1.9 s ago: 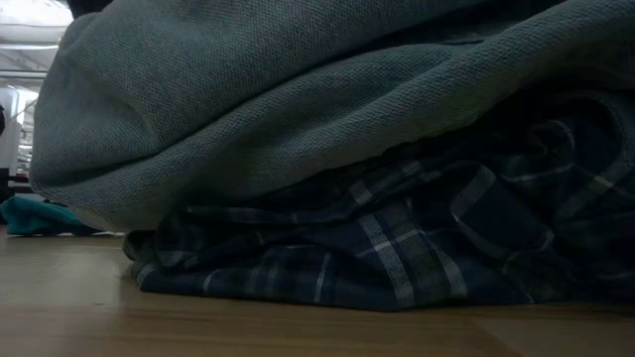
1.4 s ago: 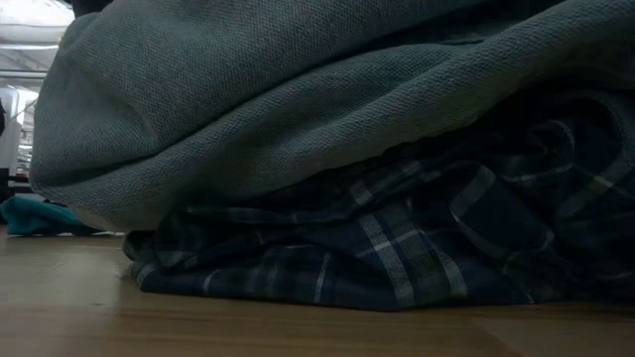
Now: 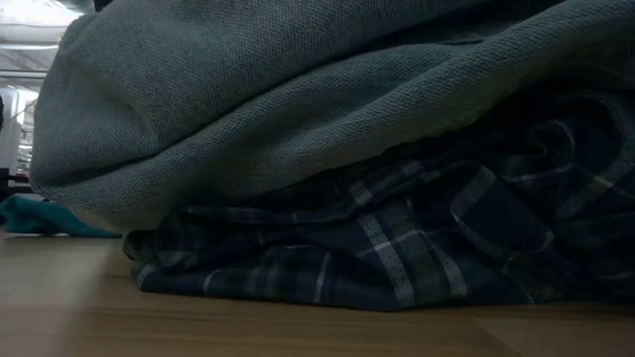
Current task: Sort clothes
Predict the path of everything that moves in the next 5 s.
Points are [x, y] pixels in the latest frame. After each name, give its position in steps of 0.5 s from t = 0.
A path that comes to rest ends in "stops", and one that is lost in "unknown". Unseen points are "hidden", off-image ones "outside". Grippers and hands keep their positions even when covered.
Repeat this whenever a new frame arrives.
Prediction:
light blue jeans: [283, 93] [283, 93] [283, 93] [283, 93] [283, 93] [283, 93] [283, 93] [278, 95] [256, 102] [258, 102] [280, 93]
blue plaid garment: [429, 224] [429, 224] [429, 224] [429, 224] [429, 224] [429, 224] [429, 224] [424, 223] [401, 219] [344, 215] [280, 214]

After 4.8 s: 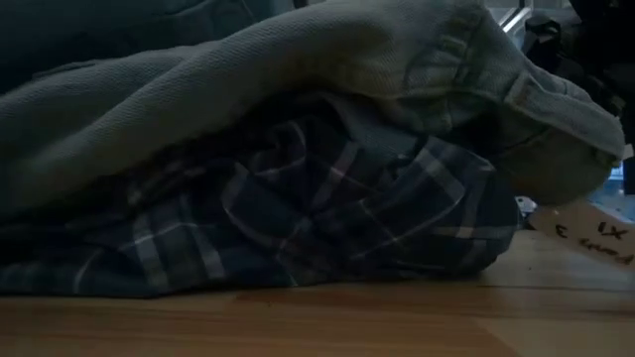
light blue jeans: [280, 93] [280, 93] [257, 84] [219, 67] [224, 67] stops
blue plaid garment: [280, 214] [280, 214] [265, 210] [240, 201] [243, 201] stops

